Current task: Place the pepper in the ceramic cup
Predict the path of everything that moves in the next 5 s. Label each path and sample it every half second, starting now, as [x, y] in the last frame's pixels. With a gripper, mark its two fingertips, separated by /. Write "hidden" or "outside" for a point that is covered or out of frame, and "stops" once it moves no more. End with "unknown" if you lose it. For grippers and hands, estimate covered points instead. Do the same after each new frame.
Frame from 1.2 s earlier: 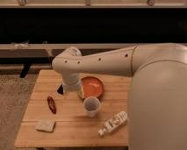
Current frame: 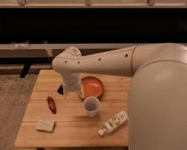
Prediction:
dark red pepper: [52, 105] [52, 105] [52, 105] [52, 105] [52, 105] [52, 105] [52, 105] [52, 105] [51, 105] [49, 104] [49, 100]
robot's right gripper: [64, 99]/[82, 96] [64, 99]/[82, 96] [62, 98]/[80, 95] [46, 98]/[63, 92] [37, 107]/[53, 98] [35, 109]/[51, 99] [40, 105]/[54, 96] [40, 105]/[55, 97] [43, 106]/[51, 102] [46, 102]/[47, 102] [44, 96]/[45, 96]

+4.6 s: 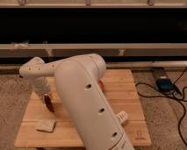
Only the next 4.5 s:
dark red pepper: [49, 104] [49, 100] [61, 100] [72, 95] [81, 92] [85, 94] [89, 96] [92, 99] [92, 103] [91, 106]
robot's right gripper: [45, 101]/[47, 101] [45, 96]/[46, 95] [57, 93]/[59, 93] [70, 88]/[71, 88] [79, 85]/[81, 85] [86, 88]/[88, 88] [84, 92]/[96, 91] [81, 92]/[101, 91] [80, 92]/[100, 89] [76, 91]/[97, 87]

